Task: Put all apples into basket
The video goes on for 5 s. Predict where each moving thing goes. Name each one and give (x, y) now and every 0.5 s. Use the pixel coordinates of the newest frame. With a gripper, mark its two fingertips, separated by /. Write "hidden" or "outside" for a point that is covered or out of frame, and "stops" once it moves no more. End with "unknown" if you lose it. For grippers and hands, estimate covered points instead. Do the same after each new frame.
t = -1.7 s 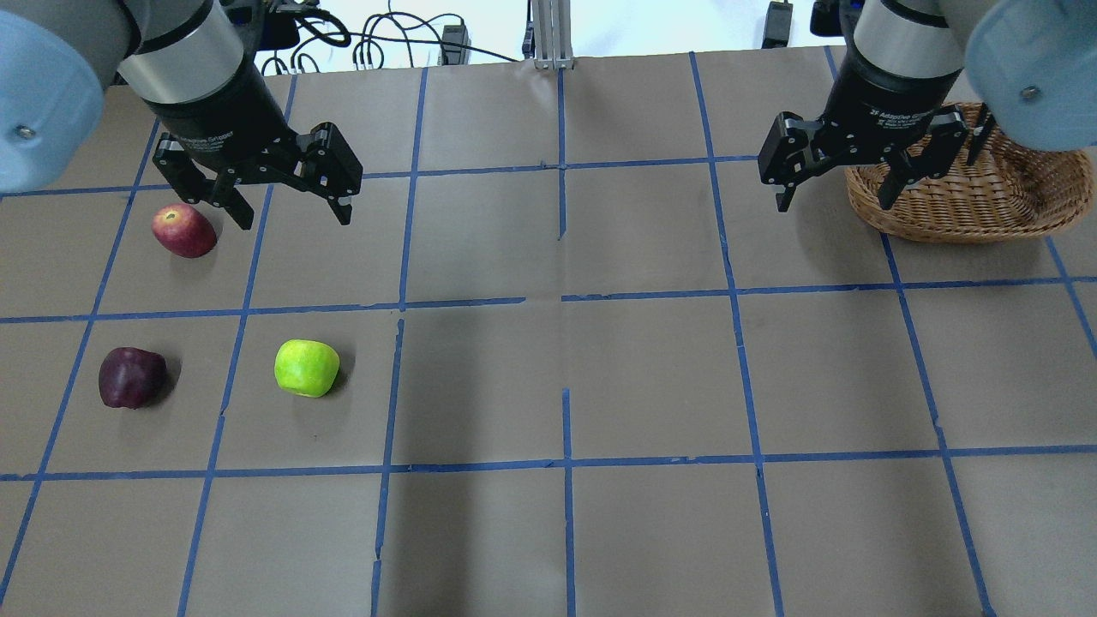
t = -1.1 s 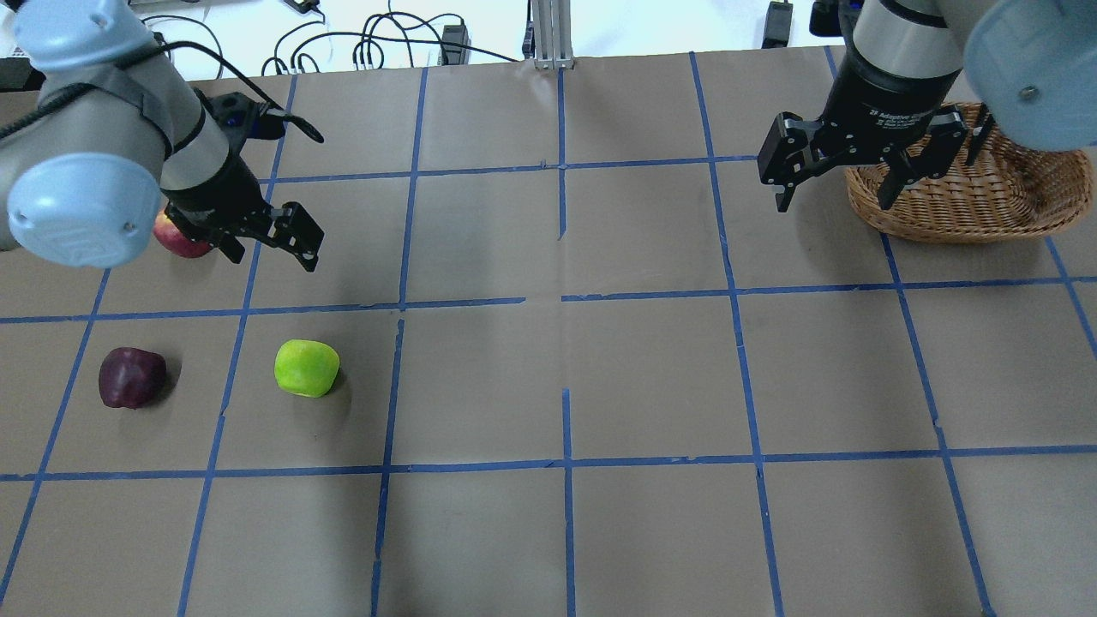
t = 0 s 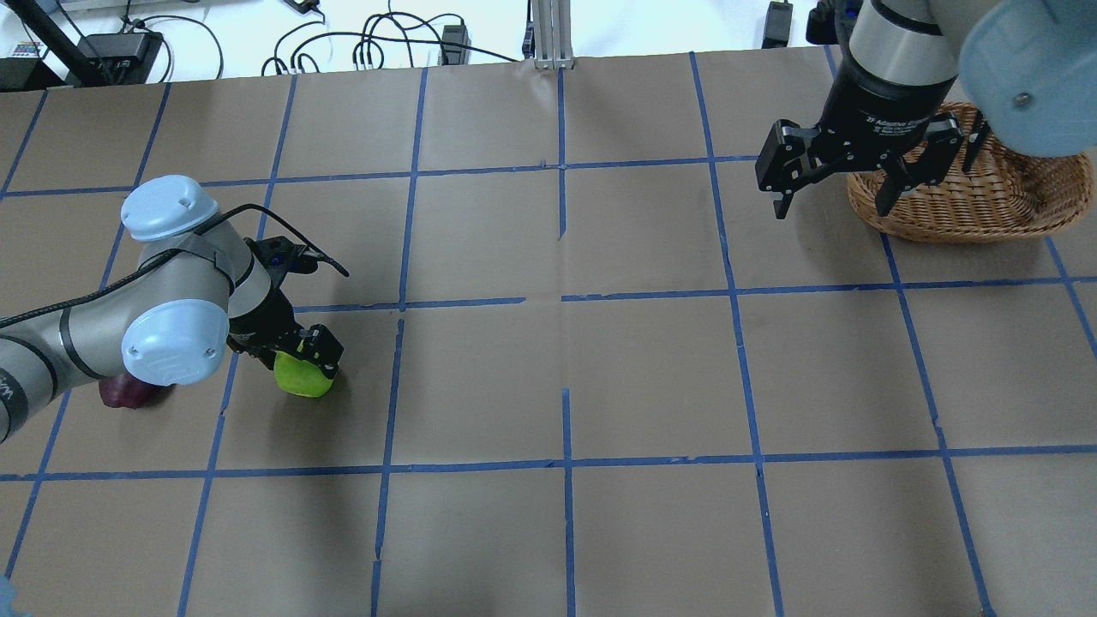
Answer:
green apple: (307, 367) (351, 328) (433, 296) (528, 293) (552, 290) (552, 290) (552, 290) (552, 290) (552, 290) (552, 292) (647, 233)
dark purple apple: (132, 377) (132, 377) (132, 377) hidden (132, 377) (132, 377) (132, 377) (132, 377) (132, 377) (132, 377) (154, 329)
robot's left gripper: (279, 365)/(334, 372) (295, 349)/(346, 346) (408, 306)/(456, 282) (524, 309)/(558, 271) (524, 299)/(562, 253) (415, 242)/(475, 212) (240, 214)/(311, 211) (117, 263)/(179, 272) (86, 346)/(140, 360) (115, 380)/(165, 393) (121, 362)/(162, 371)
robot's right gripper: (781, 212)/(874, 210) (781, 218)/(873, 216) (780, 219)/(871, 217) (778, 224)/(866, 222) (764, 238)/(847, 237) (692, 234)/(767, 230) (582, 253)/(647, 242) (530, 287)/(590, 273) (526, 302)/(583, 287) (528, 312)/(580, 300) (543, 278)/(596, 270)

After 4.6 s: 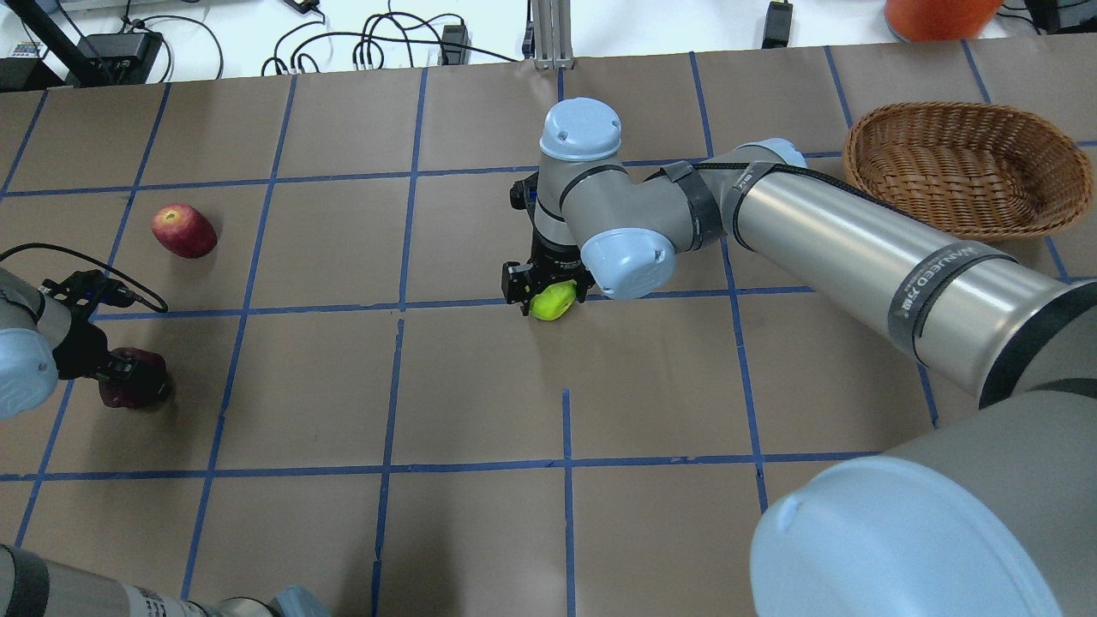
green apple: (552, 293) (678, 213) (824, 147) (966, 134) (1028, 146) (1037, 160) (1040, 166) (1040, 166) hidden (1040, 166) (1040, 166)
dark purple apple: (132, 377) (162, 313) (241, 260) (414, 256) (522, 277) (539, 292) stops
robot's left gripper: (118, 381)/(166, 393) (124, 345)/(167, 351) (223, 265)/(274, 256) (407, 270)/(456, 248) (516, 305)/(554, 275) (514, 294)/(561, 256) (388, 218)/(452, 200) (200, 166)/(265, 170) (144, 183)/(197, 192) (150, 219)/(198, 225) (158, 224)/(204, 229)
robot's right gripper: (527, 310)/(577, 299) (579, 252)/(633, 247) (796, 143)/(854, 150) (944, 139)/(1006, 137) (1002, 151)/(1063, 147) (1004, 166)/(1064, 164) (1006, 146)/(1078, 141) (918, 111)/(996, 106) (682, 173)/(752, 161) (552, 231)/(613, 218) (506, 264)/(565, 255)

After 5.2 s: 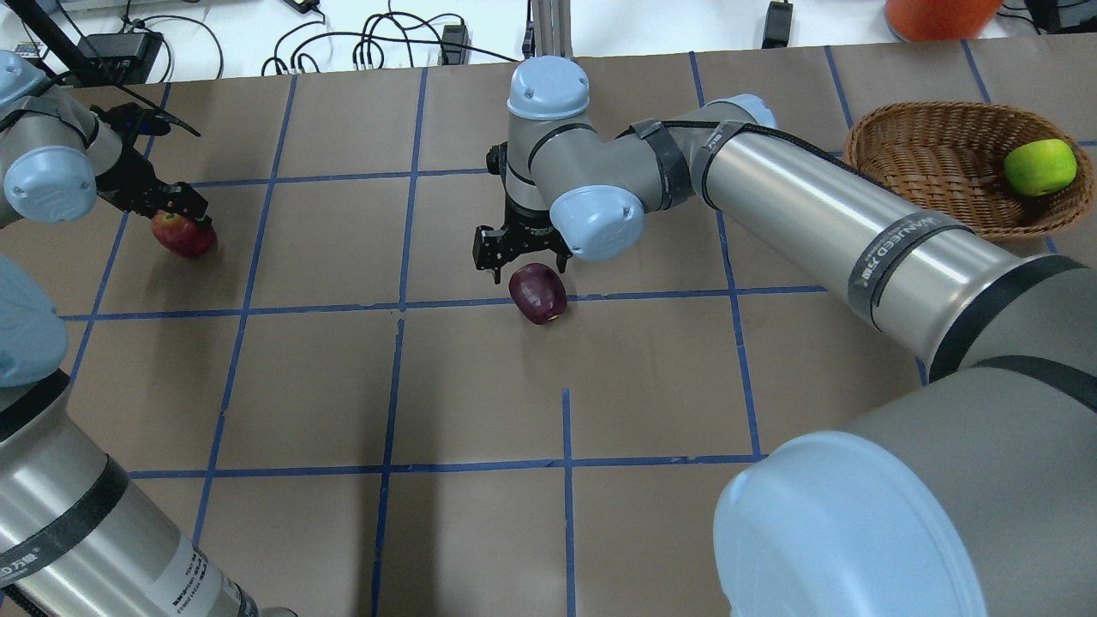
dark purple apple: (538, 293) (571, 264) (604, 236) (674, 199) (882, 138) (970, 155) (977, 163) (980, 169) stops
red apple: (183, 230) (249, 233) (316, 237) (398, 246) (534, 279) (553, 317) stops
robot's left gripper: (167, 222)/(208, 225) (189, 222)/(230, 216) (260, 238)/(307, 223) (370, 241)/(416, 219) (510, 285)/(550, 258) (522, 305)/(574, 275) (462, 256)/(529, 232) (351, 235)/(434, 221) (303, 220)/(391, 208) (293, 200)/(381, 188) (290, 189)/(378, 181)
robot's right gripper: (500, 280)/(558, 271) (502, 311)/(560, 301) (511, 295)/(559, 288) (633, 204)/(688, 201) (851, 144)/(910, 138) (948, 164)/(1004, 156) (963, 178)/(1018, 172) (968, 151)/(1037, 142) (896, 126)/(972, 116) (726, 175)/(800, 173) (607, 244)/(675, 243)

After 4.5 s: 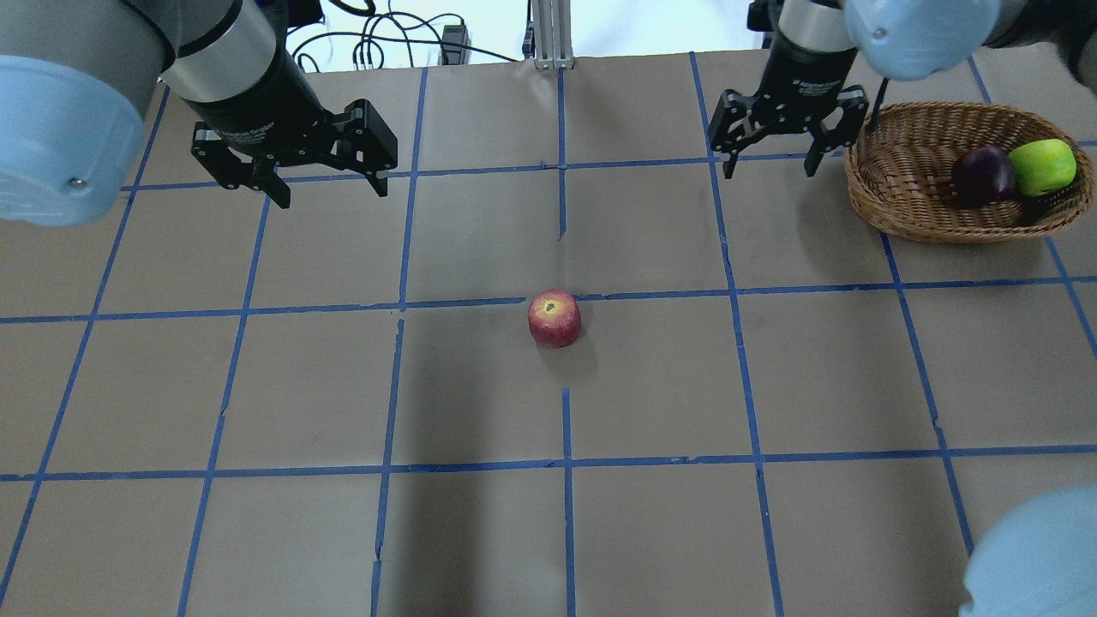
red apple: (554, 319) (554, 319) (554, 319) (554, 315) (557, 303) (627, 251) (796, 198) (917, 173) (905, 162) (893, 150) (890, 147)
robot's right gripper: (731, 173)/(805, 171) (610, 241)/(679, 240) (531, 281)/(593, 287) (526, 324)/(587, 329) (529, 305)/(581, 308) (596, 251)/(648, 254) (782, 192)/(840, 193) (913, 171)/(971, 167) (932, 148)/(991, 143) (923, 145)/(997, 138) (868, 137)/(956, 128)

